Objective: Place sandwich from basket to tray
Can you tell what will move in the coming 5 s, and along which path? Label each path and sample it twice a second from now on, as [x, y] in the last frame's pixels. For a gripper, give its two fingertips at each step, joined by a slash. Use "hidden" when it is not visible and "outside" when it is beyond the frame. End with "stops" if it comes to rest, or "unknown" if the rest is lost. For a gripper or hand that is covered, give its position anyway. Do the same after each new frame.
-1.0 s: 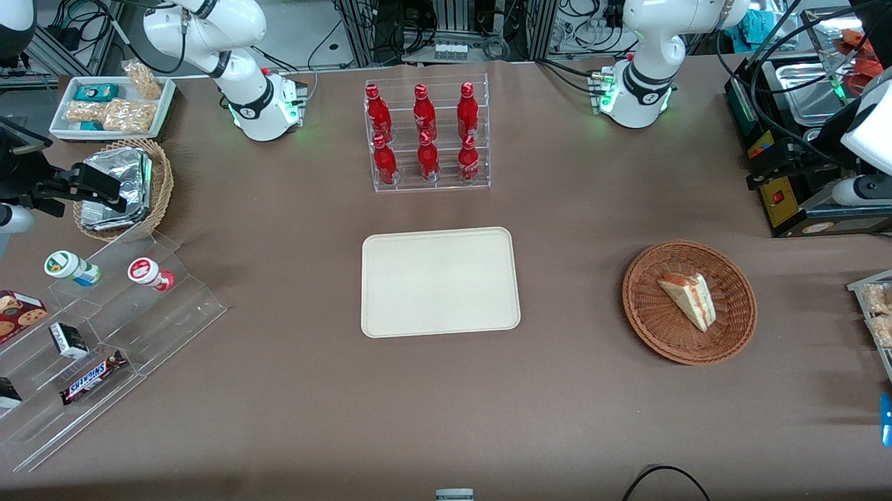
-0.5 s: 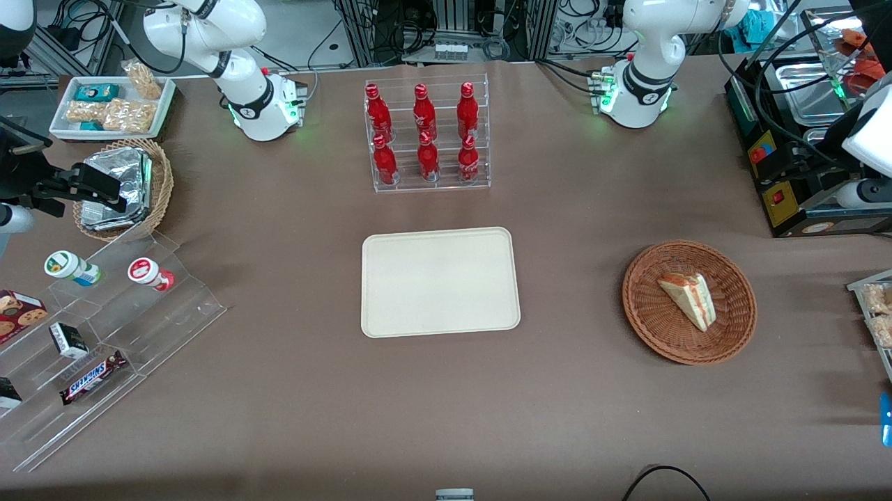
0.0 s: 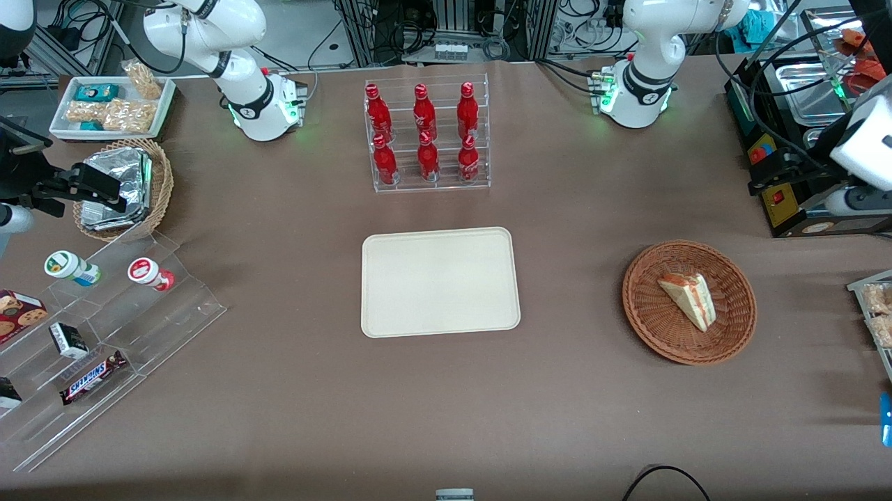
wedge sandwich: [690, 298] [690, 298] [690, 298] [690, 297] [691, 297] [604, 296] [491, 294] [438, 284] [428, 284] stops
gripper: [753, 190]/[812, 187] [710, 233]/[760, 231] [691, 277]/[729, 266] [680, 301]/[704, 278] [685, 290]/[696, 283] [612, 276]/[620, 276] [488, 276]/[495, 275] [427, 267]/[433, 266] [419, 270]/[436, 268] [437, 264]/[477, 256] [534, 271]/[576, 264]

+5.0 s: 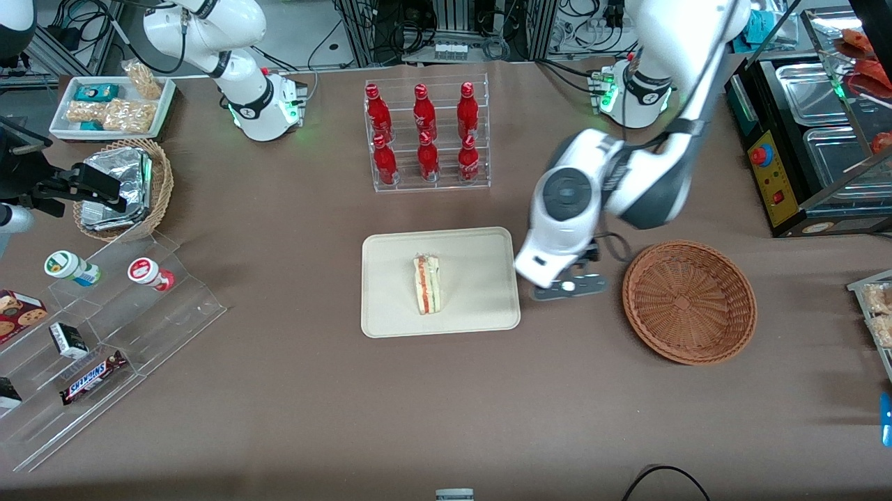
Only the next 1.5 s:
gripper: [536, 271]/[578, 264] [622, 237]/[670, 236] [686, 209]/[738, 212] [762, 206]/[821, 207]

